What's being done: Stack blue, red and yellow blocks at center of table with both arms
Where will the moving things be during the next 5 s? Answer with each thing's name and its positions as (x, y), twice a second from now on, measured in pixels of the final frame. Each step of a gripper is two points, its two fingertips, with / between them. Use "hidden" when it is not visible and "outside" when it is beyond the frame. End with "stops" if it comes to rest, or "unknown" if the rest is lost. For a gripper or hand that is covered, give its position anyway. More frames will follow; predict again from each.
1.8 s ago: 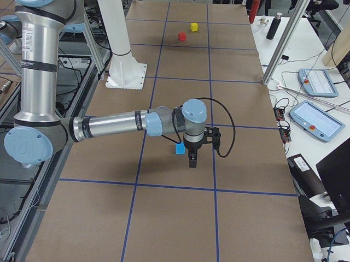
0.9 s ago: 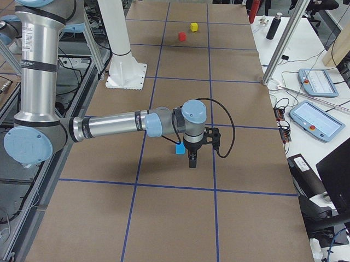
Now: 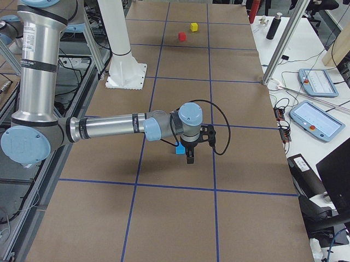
blue block: (180, 148) (180, 148) (180, 148) (180, 148) (180, 148) (180, 147) (182, 143) (189, 116) (191, 89) (191, 78) (192, 76)
robot's right gripper: (188, 143)/(189, 160) (184, 134)/(185, 149) (183, 132)/(184, 145) (182, 136)/(184, 148) (180, 140)/(182, 152) (180, 144)/(181, 152) (182, 140)/(183, 147) (190, 115)/(191, 122) (192, 82)/(193, 88) (192, 70)/(192, 76) (194, 71)/(193, 76)

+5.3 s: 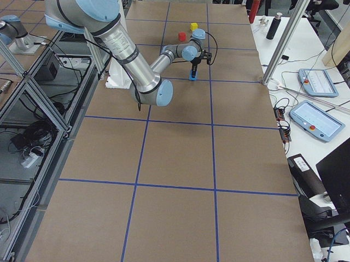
robot's left gripper: outside outside outside outside outside outside outside/(195, 1) (194, 8)/(195, 13) (188, 22)/(191, 26) (182, 30)/(185, 35) (181, 31)/(184, 37)
robot's right gripper: (194, 72)/(193, 77) (193, 74)/(192, 79) (193, 74)/(192, 79) (192, 74)/(192, 79) (192, 74)/(192, 79) (193, 74)/(192, 79) (193, 71)/(193, 79) (195, 73)/(194, 82) (195, 82)/(194, 92) (196, 90)/(195, 101) (196, 95)/(194, 105)

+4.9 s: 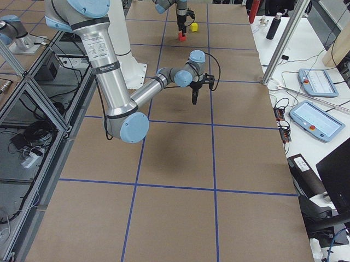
red block: (182, 37) (182, 37) (183, 38) (184, 42) (187, 48) (192, 59) (195, 65) (195, 70) stops
robot's left gripper: (181, 31)/(184, 36) (181, 32)/(184, 38) (181, 35)/(184, 39) (185, 37)/(186, 40) (186, 46)/(187, 50) (192, 56)/(192, 61) (195, 65)/(195, 69) (194, 67)/(194, 72) stops
robot's right gripper: (196, 94)/(194, 104) (197, 96)/(195, 106) (199, 100)/(197, 111) (203, 106)/(199, 118) (207, 118)/(203, 129) (204, 130)/(202, 142) stops

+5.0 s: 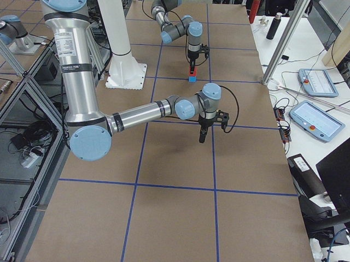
robot's left gripper: (192, 69)/(192, 74) (192, 69)/(192, 73) (193, 69)/(192, 73) (193, 69)/(192, 73) (193, 69)/(192, 73) (193, 69)/(192, 73) (193, 68)/(192, 74) (193, 68)/(193, 74) (195, 63)/(194, 71) (196, 46)/(195, 53) (199, 26)/(198, 33)

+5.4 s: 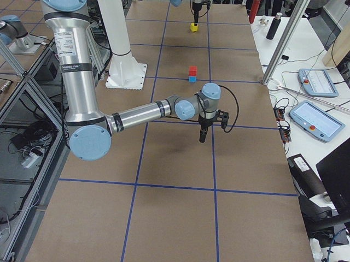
yellow block: (194, 27) (194, 27) (194, 27) (194, 27) (194, 27) (195, 28) (197, 30) (196, 41) (196, 52) (196, 58) (195, 62)
robot's left gripper: (196, 19)/(196, 26) (196, 20)/(197, 26) (195, 22)/(197, 27) (194, 23)/(197, 28) (194, 23)/(197, 28) (193, 25)/(196, 29) (198, 28)/(200, 31) (201, 32)/(202, 35) (196, 48)/(196, 52) (196, 59)/(196, 64) (196, 62)/(196, 67)

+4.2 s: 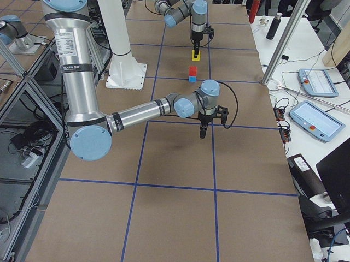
yellow block: (196, 56) (196, 59) (195, 63) stops
robot's left gripper: (196, 54)/(196, 58) (196, 61)/(196, 66) (196, 62)/(196, 67) (195, 63)/(195, 67) (195, 63)/(195, 68) (194, 63)/(194, 68) (194, 63)/(194, 68) (194, 63)/(194, 68) (194, 63)/(194, 68) (194, 62)/(194, 68) (194, 60)/(193, 68)

